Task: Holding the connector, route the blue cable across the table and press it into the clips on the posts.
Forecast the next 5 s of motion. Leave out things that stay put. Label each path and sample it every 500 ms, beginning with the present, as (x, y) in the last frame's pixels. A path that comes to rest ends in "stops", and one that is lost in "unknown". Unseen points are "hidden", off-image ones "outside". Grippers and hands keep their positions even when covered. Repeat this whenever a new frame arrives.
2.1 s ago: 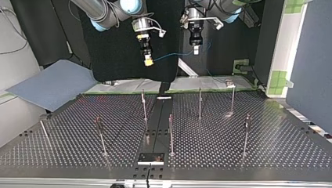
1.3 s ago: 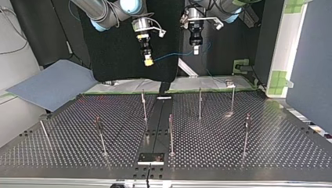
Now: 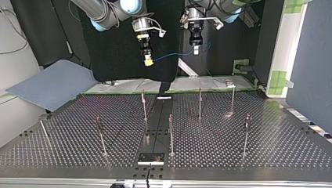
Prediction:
blue cable with connector: (191, 52) (191, 52) (192, 52) (194, 52) (195, 51) (197, 51) (198, 51) (199, 53) (200, 60) (203, 65) (209, 68)
robot's left gripper: (196, 53) (196, 53) (196, 53) (196, 53) (196, 53) (201, 53) (202, 51) (202, 56) (211, 62) (218, 68) (230, 72)
robot's right gripper: (149, 62) (149, 62) (149, 62) (153, 57) (154, 53) (154, 53) (154, 54) (161, 64) (167, 74) (169, 82) (173, 85)

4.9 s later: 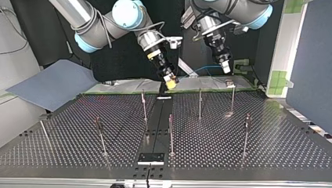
blue cable with connector: (207, 66) (217, 75) (223, 84) (231, 90) (239, 100) (243, 105) (247, 108) (246, 109) (246, 109) (246, 108) (246, 106)
robot's left gripper: (227, 71) (238, 81) (245, 95) (256, 104) (266, 115) (268, 122) (273, 131) (268, 135) (270, 132) (270, 121) (261, 107)
robot's right gripper: (173, 83) (180, 88) (183, 95) (191, 99) (197, 107) (200, 117) (202, 129) (194, 128) (195, 127) (195, 126) (191, 126)

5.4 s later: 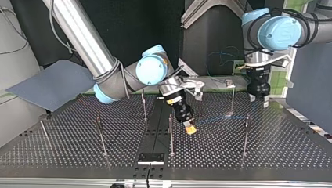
robot's left gripper: (260, 103) (256, 100) (239, 103) (236, 116) (231, 129) (226, 125) (225, 125) (230, 121) (227, 117) (229, 120) (228, 120)

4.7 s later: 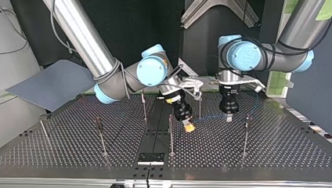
blue cable with connector: (245, 105) (245, 104) (245, 105) (245, 104) (245, 103) (244, 103) (242, 101) (240, 100) (239, 99) stops
robot's left gripper: (229, 121) (227, 119) (226, 120) (222, 123) (225, 121) (228, 113) (223, 100) (215, 88) (213, 95) stops
robot's right gripper: (190, 124) (191, 123) (191, 123) (191, 123) (191, 123) (189, 113) (184, 102) (181, 93) (177, 86) (173, 91) (174, 94)

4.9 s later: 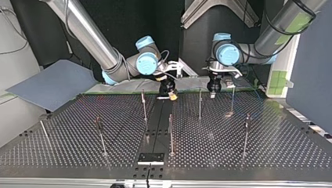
blue cable with connector: (238, 101) (236, 100) (236, 100) (236, 100) (236, 100) (235, 100) (234, 100) (233, 100) stops
robot's left gripper: (213, 97) (211, 91) (211, 95) (211, 95) (211, 94) (211, 98) (212, 108) (213, 109) (214, 102) (211, 94) (206, 90)
robot's right gripper: (174, 94) (175, 93) (172, 95) (173, 96) (174, 96) (171, 97) (166, 100) (164, 102) (161, 102) stops

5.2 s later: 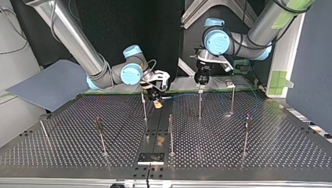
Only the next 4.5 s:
robot's left gripper: (200, 89) (191, 93) (188, 99) (187, 98) (186, 96) (186, 101) (186, 100) (186, 100) (187, 105) (189, 110)
robot's right gripper: (159, 102) (159, 102) (159, 102) (159, 102) (159, 102) (158, 103) (158, 104) (158, 104) (155, 108) (149, 114)

